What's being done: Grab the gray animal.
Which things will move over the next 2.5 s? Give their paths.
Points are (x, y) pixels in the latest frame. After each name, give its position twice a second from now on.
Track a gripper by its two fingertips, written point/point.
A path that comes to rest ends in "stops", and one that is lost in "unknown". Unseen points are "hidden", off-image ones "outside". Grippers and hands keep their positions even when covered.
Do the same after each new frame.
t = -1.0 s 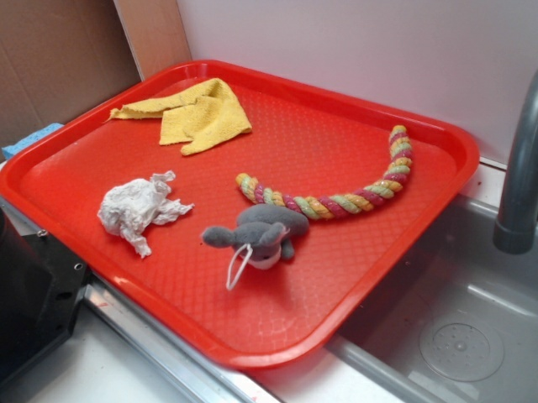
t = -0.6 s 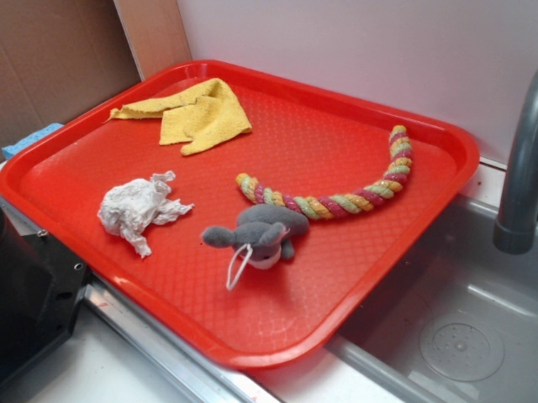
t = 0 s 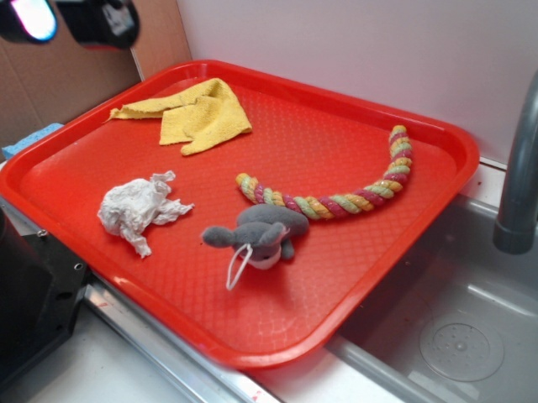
gray plush animal: (261, 234) (260, 236) (259, 242) (260, 241) (202, 166) (143, 92)
robot's right gripper: (52, 44)/(117, 46) (168, 152)/(248, 158) (231, 237)/(310, 250) (246, 258)/(305, 268) (222, 224)/(271, 234) (146, 106)/(189, 109)

